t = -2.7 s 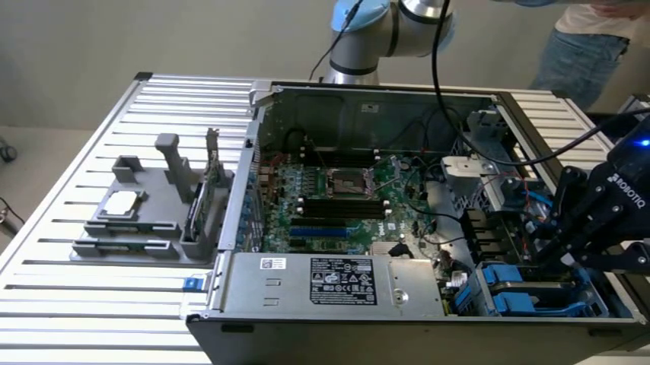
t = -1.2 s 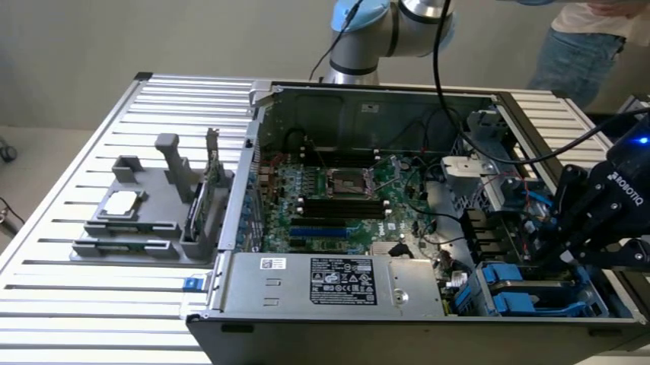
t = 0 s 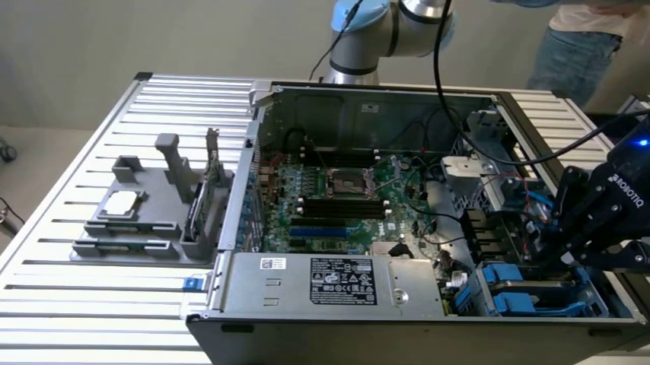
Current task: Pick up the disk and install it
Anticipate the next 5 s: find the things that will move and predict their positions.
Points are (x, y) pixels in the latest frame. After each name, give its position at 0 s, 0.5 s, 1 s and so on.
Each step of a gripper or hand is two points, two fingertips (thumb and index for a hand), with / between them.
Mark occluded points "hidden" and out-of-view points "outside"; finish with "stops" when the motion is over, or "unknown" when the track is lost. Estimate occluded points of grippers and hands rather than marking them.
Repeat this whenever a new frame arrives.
bystander's hand: (597, 0)/(585, 2) (597, 0)/(585, 2) (598, 0)/(586, 2) (598, 0)/(586, 2) (598, 0)/(586, 2) (598, 0)/(586, 2) (598, 0)/(586, 2) (597, 0)/(585, 2) (595, 3)/(586, 9) (593, 5)/(586, 15) outside
gripper: (541, 272)/(539, 267) (541, 273)/(539, 268) (541, 274)/(539, 268) (548, 277)/(539, 260) (555, 273)/(544, 252) (560, 268)/(549, 247) (570, 260)/(558, 239) (569, 255)/(557, 233) (558, 252)/(547, 231) (546, 246)/(536, 225) (549, 241)/(539, 221)

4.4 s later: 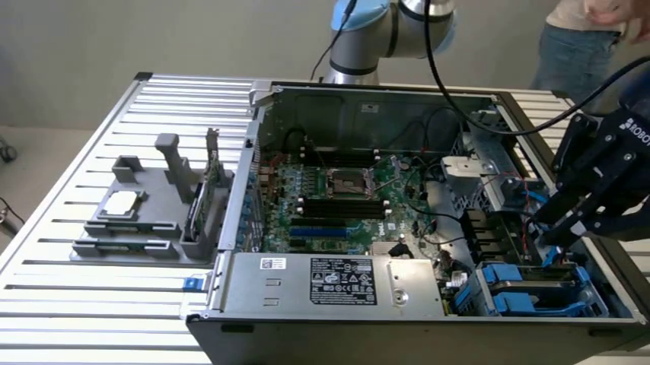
gripper: (548, 248)/(537, 227) (547, 241)/(537, 220) (556, 244)/(545, 224) (550, 246)/(540, 226) (547, 246)/(537, 226) (545, 247)/(535, 227) (543, 249)/(533, 229) (540, 247)/(533, 234) (537, 246)/(533, 238) stops

